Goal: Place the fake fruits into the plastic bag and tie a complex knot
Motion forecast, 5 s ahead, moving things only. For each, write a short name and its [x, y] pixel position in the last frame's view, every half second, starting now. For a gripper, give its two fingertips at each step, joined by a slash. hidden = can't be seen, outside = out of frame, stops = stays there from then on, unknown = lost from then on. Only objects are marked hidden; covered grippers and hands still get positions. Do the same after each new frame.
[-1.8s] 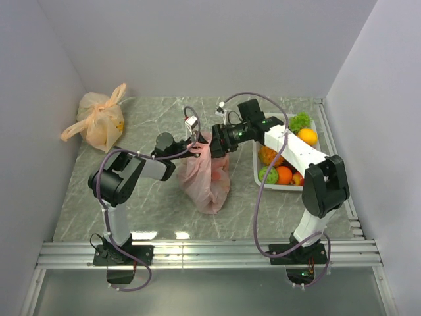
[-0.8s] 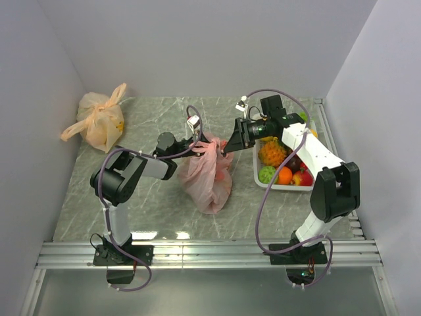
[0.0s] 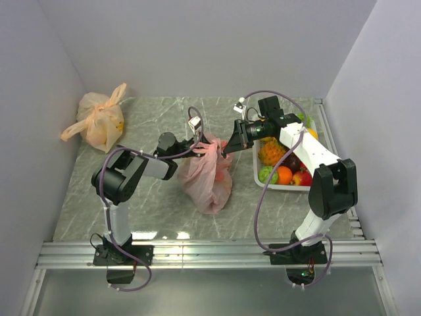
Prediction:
robot's left gripper: [227, 156]/[227, 156] [218, 155]/[218, 154] [180, 134]/[183, 139] [178, 145]/[185, 152] [170, 121]/[182, 123] [197, 144]/[206, 146] [199, 152]/[199, 152] [176, 146]/[176, 146] [167, 159]/[167, 159] [168, 153]/[177, 160] [167, 152]/[177, 158]
robot's right gripper: [223, 152]/[223, 152] [224, 152]/[224, 152] [225, 150]/[225, 150] [225, 151]/[225, 151] [226, 152]/[226, 152] [226, 152]/[226, 152] [227, 152]/[227, 152] [234, 156]/[234, 156] [241, 163]/[241, 163] [235, 163]/[241, 152] [236, 154]/[246, 147]

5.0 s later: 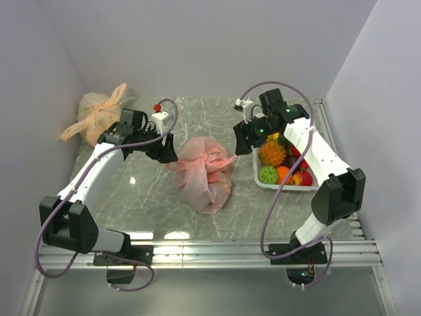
pink plastic bag with fruit: [203, 174] [203, 174] [203, 174] [204, 174] [204, 174] [204, 174] [202, 173] [197, 167] [192, 161] [193, 159] [193, 157]
robot's left gripper: [167, 152]/[177, 159] [164, 150]/[176, 155] [164, 151]/[175, 156] [163, 166]/[175, 172] [166, 160]/[177, 164] [171, 165]/[182, 168] [168, 166]/[168, 166] [150, 153]/[150, 153] [145, 145]/[145, 145] [151, 147]/[151, 147] [158, 147]/[165, 149]
robot's right gripper: [236, 154]/[245, 146] [232, 160]/[238, 160] [232, 166]/[233, 166] [235, 166]/[235, 166] [234, 163]/[234, 163] [234, 161]/[234, 161] [236, 157]/[236, 157] [242, 147]/[242, 147] [240, 139]/[240, 139] [232, 141]/[232, 141] [221, 146]/[226, 143]

